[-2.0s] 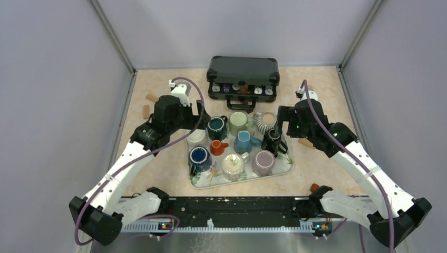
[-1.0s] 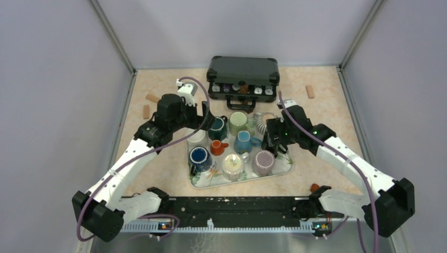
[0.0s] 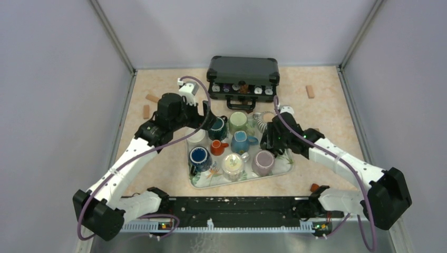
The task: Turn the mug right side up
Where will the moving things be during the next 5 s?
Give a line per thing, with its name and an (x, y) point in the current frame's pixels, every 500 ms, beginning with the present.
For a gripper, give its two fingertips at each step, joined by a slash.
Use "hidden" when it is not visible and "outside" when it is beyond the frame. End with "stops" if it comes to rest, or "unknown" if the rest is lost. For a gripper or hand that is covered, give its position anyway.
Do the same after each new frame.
black mug: (271, 140) (272, 140) (272, 140) (271, 140) (270, 139) (271, 140) (274, 134) (276, 124) (246, 98) (221, 84) (211, 73)
robot's left gripper: (199, 114)/(217, 118) (200, 115)/(218, 119) (201, 115)/(218, 120) (202, 116)/(218, 120) (202, 117)/(219, 121) (203, 117)/(219, 121) (204, 119)/(220, 122) (208, 119)/(223, 121) (211, 114)/(222, 114) (210, 109)/(217, 106) (213, 107)/(215, 101)
robot's right gripper: (269, 142)/(280, 141) (270, 143)/(281, 143) (277, 146)/(289, 146) (275, 146)/(282, 146) (274, 147)/(281, 147) (276, 146)/(279, 146) (279, 145)/(282, 144) (282, 134)/(285, 134) (247, 106)/(250, 106) (221, 92)/(223, 93) (210, 83)/(211, 84)

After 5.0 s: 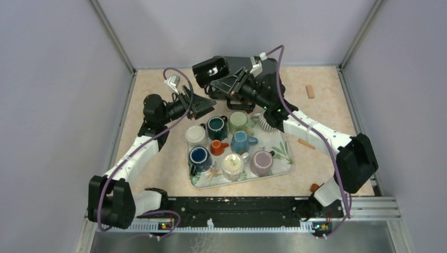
black mug: (211, 73) (207, 74) (206, 75) (206, 76) (205, 77) (197, 77) (179, 78) (162, 97) (161, 114) stops
robot's left gripper: (213, 107)/(215, 101) (210, 103)/(209, 99) (208, 98)/(206, 94) (208, 96)/(207, 94) (208, 95)/(208, 94) (202, 92)/(203, 91) (183, 93)/(185, 92) (167, 113)/(170, 112) (166, 129)/(169, 128) (164, 131)/(167, 130) (161, 130)/(166, 128)
robot's right gripper: (211, 83)/(212, 84) (207, 85)/(208, 86) (203, 88)/(203, 88) (203, 89)/(204, 90) (204, 90)/(205, 91) (202, 95)/(209, 99) (212, 104)/(226, 105) (232, 106)/(249, 104) (241, 110)/(260, 107) (244, 114)/(262, 111) (244, 115)/(262, 111)

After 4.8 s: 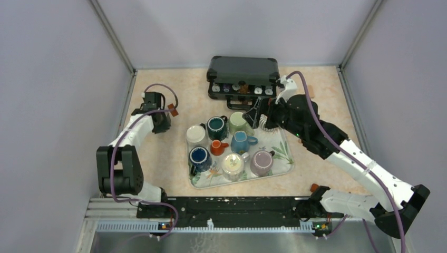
robot's left gripper: (162, 131)/(166, 130) (158, 131)/(169, 127) (155, 125)/(173, 120) (174, 116)/(192, 114) (195, 119)/(212, 121) stops
robot's right gripper: (244, 115)/(262, 111) (244, 115)/(263, 111) (246, 118)/(266, 114) (252, 143)/(271, 137) (244, 145)/(261, 136) (235, 143)/(250, 132) (236, 142)/(247, 134) (241, 139)/(254, 134) (241, 145)/(257, 136) (244, 148)/(254, 142) (243, 147)/(249, 143)

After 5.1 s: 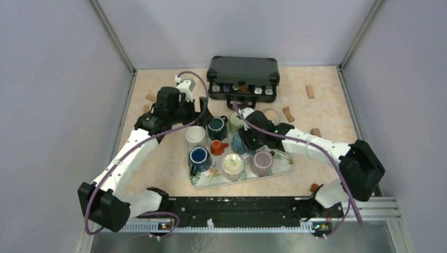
light blue flower mug: (242, 143) (241, 143) (241, 141) (242, 139) (243, 131) (238, 114) (228, 94) (217, 80) (211, 76) stops
robot's left gripper: (196, 117)/(213, 118) (196, 117)/(213, 119) (196, 117)/(213, 119) (197, 118)/(214, 118) (199, 117)/(215, 117) (204, 116)/(219, 116) (205, 109)/(215, 108) (209, 104)/(212, 102) (211, 100)/(211, 98) (211, 96)/(210, 94) (211, 94)/(211, 93)
robot's right gripper: (244, 147)/(250, 143) (245, 148)/(249, 145) (246, 145)/(248, 144) (247, 142)/(249, 141) (250, 136)/(252, 135) (243, 118)/(245, 117) (231, 101)/(234, 100) (219, 87)/(220, 88) (212, 86)/(213, 86) stops

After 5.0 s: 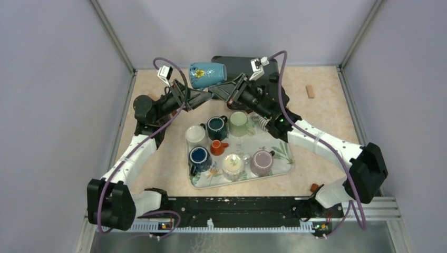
light blue flower mug: (207, 75) (209, 75) (212, 79) (199, 79) (182, 73) (182, 72) (182, 75) (181, 81) stops
robot's left gripper: (211, 94)/(211, 93) (211, 93)/(211, 93) (212, 96)/(212, 95) (201, 96)/(203, 95) (184, 89)/(187, 88) (185, 85)/(188, 84) (184, 85)/(187, 84) (182, 92)/(184, 91) (182, 92)/(184, 92) (181, 93)/(186, 92) (177, 91)/(190, 89)
robot's right gripper: (209, 87)/(210, 87) (209, 87)/(210, 87) (208, 91)/(214, 92) (218, 103)/(231, 102) (228, 112)/(245, 109) (238, 115)/(255, 111) (244, 114)/(263, 110) (244, 114)/(263, 109) (243, 114)/(261, 109) (242, 115)/(260, 111) (242, 117)/(260, 113)

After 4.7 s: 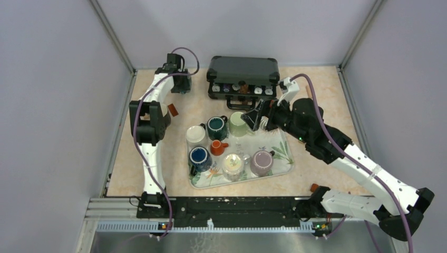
mauve mug: (262, 163) (262, 163) (262, 163) (262, 163) (262, 163) (262, 162) (259, 156) (252, 147) stops
robot's left gripper: (179, 92)/(188, 91) (174, 85)/(191, 82) (178, 74)/(196, 72) (200, 98)/(218, 99) (202, 102)/(219, 105) stops
robot's right gripper: (242, 115)/(260, 111) (243, 119)/(262, 114) (247, 134)/(266, 128) (255, 152)/(274, 146) (255, 168)/(274, 161) (257, 167)/(277, 165) (250, 146)/(269, 149) (245, 140)/(264, 143) (242, 137)/(260, 128) (241, 147)/(255, 135) (244, 142)/(261, 137)

